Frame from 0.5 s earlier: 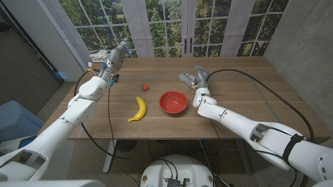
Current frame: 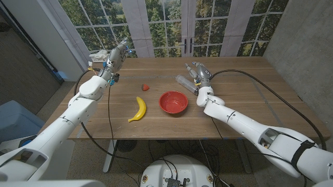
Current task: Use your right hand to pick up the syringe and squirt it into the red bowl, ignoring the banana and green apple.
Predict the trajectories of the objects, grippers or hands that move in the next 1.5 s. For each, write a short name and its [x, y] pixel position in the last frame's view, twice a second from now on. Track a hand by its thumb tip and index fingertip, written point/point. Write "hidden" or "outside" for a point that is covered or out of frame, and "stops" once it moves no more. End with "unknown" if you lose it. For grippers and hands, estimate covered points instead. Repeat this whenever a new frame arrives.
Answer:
right robot hand: [186, 64]/[193, 63] [193, 62]/[195, 58] [199, 61]/[198, 53] [202, 61]/[203, 51]

